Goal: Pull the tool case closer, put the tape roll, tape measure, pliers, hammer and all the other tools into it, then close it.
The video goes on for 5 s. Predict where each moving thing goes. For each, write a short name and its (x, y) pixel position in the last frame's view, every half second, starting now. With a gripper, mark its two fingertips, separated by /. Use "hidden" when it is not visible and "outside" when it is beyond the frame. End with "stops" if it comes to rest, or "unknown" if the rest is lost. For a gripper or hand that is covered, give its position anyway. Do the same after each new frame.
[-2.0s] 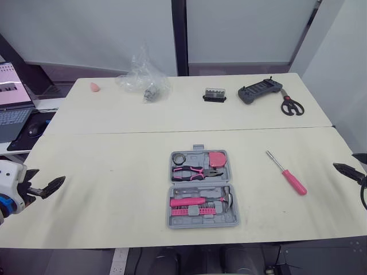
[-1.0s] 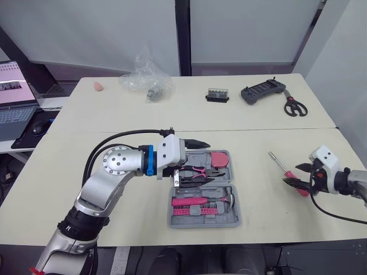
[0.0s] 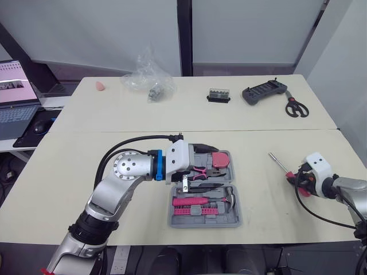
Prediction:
pink-handled screwdriver: (291, 176) (280, 183) (265, 189) (264, 188) (264, 188) (264, 188) (264, 187) (263, 186) (268, 185) (275, 187) (270, 192)
left gripper: (220, 150)/(224, 184) (217, 156)/(222, 191) (214, 162)/(219, 197) (212, 163)/(216, 198) (207, 167)/(211, 202) (206, 170)/(214, 206) (205, 171)/(214, 207) (204, 170)/(213, 206) (207, 170)/(215, 205) (208, 168)/(216, 204) (210, 167)/(216, 202)
right gripper: (294, 175)/(287, 179) (283, 183)/(276, 186) (268, 189)/(261, 192) (265, 182)/(254, 189) (261, 161)/(252, 183) (264, 171)/(252, 183) (265, 179)/(255, 186) (266, 184)/(258, 188) (271, 182)/(264, 186) (276, 179)/(270, 189) (272, 182)/(262, 191)

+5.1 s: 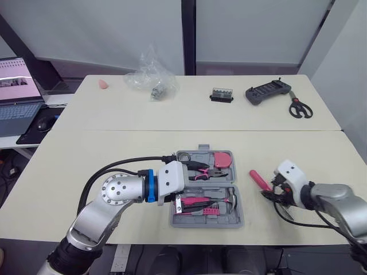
pink-handled screwdriver: (270, 193) (269, 193) (268, 193) (264, 194) (243, 201) (222, 208) (204, 214) (202, 217) (199, 217) (199, 215) (195, 215)
grey plastic tool case: (206, 189) (206, 189) (205, 189) (205, 189) (204, 189) (203, 189) (203, 188) (202, 188) (198, 188) (198, 188) (195, 188)
left gripper: (210, 166)/(216, 201) (208, 165)/(214, 200) (207, 165)/(212, 200) (202, 166)/(205, 202) (183, 179)/(182, 217) (164, 192)/(159, 232) (148, 203)/(139, 245) (147, 209)/(136, 250) (146, 213)/(136, 255) (146, 208)/(137, 250) (145, 210)/(135, 252)
right gripper: (271, 182)/(261, 192) (271, 185)/(259, 193) (271, 188)/(258, 194) (267, 191)/(253, 196) (247, 198)/(238, 203) (228, 204)/(224, 211) (211, 210)/(210, 217) (202, 214)/(202, 221) (200, 213)/(200, 220) (197, 211)/(197, 219) (191, 210)/(191, 219)

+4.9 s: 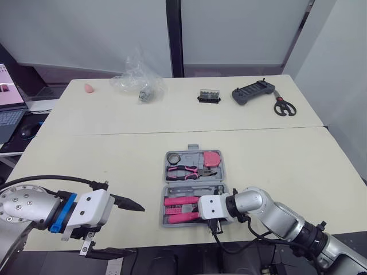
pink-handled screwdriver: (196, 215) (192, 214) (190, 214) (189, 214) (189, 215) (189, 215) (189, 215) (191, 217) (194, 224) stops
left gripper: (145, 210)/(135, 252) (144, 210)/(135, 252) (143, 210)/(134, 252) (143, 210)/(134, 252) (143, 210)/(134, 252) (143, 209)/(134, 250) (143, 207)/(134, 249) (144, 205)/(135, 247) (144, 205)/(135, 246) (134, 190)/(133, 225) (125, 175)/(131, 204)
right gripper: (192, 210)/(192, 219) (187, 209)/(188, 218) (185, 209)/(186, 218) (184, 209)/(184, 218) (183, 210)/(183, 218) (183, 209)/(183, 219) (183, 209)/(183, 219) (184, 201)/(182, 224) (181, 205)/(175, 235) (203, 183)/(199, 211) (225, 161)/(223, 186)

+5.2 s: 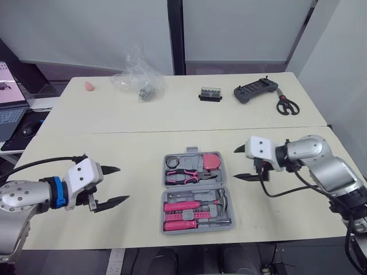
pink-handled screwdriver: (194, 224) (194, 224) (195, 224) (196, 223) (196, 223) (196, 223) (197, 224) (198, 225) (200, 226) (201, 233) (201, 236)
grey plastic tool case: (196, 192) (196, 192) (197, 192) (198, 192) (198, 192) (198, 192) (199, 192) (201, 193) (202, 193) (204, 199) (204, 202)
left gripper: (121, 170)/(130, 196) (128, 178)/(129, 182) (147, 201)/(147, 209) (147, 203)/(144, 236) (146, 209)/(140, 249) (137, 193)/(137, 222) (136, 181)/(141, 199) (153, 184)/(156, 194) (170, 186)/(171, 189) (174, 192)/(174, 194) (173, 195)/(174, 197)
right gripper: (233, 152)/(233, 176) (239, 161)/(239, 167) (213, 197)/(214, 201) (191, 217)/(192, 220) (188, 222)/(189, 224) (210, 196)/(211, 199) (227, 178)/(228, 181) (229, 182)/(229, 184) (230, 185)/(231, 187) (232, 192)/(233, 194) (232, 194)/(232, 195)

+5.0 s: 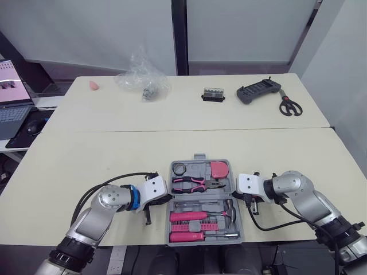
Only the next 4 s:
grey plastic tool case: (204, 202) (204, 202) (204, 202) (203, 203) (200, 204) (199, 202) (199, 202) (202, 212) (205, 221)
left gripper: (173, 195)/(174, 197) (159, 183)/(160, 184) (179, 207)/(179, 209) (194, 227)/(195, 229) (195, 227)/(195, 230) (195, 227)/(195, 230) (196, 227)/(196, 229) (156, 200)/(158, 203) (125, 178)/(128, 182)
right gripper: (232, 194)/(232, 195) (251, 180)/(251, 182) (240, 174)/(240, 176) (228, 167)/(229, 169) (212, 162)/(215, 164) (210, 154)/(213, 157) (213, 152)/(216, 155) (228, 160)/(226, 170) (239, 166)/(233, 182)

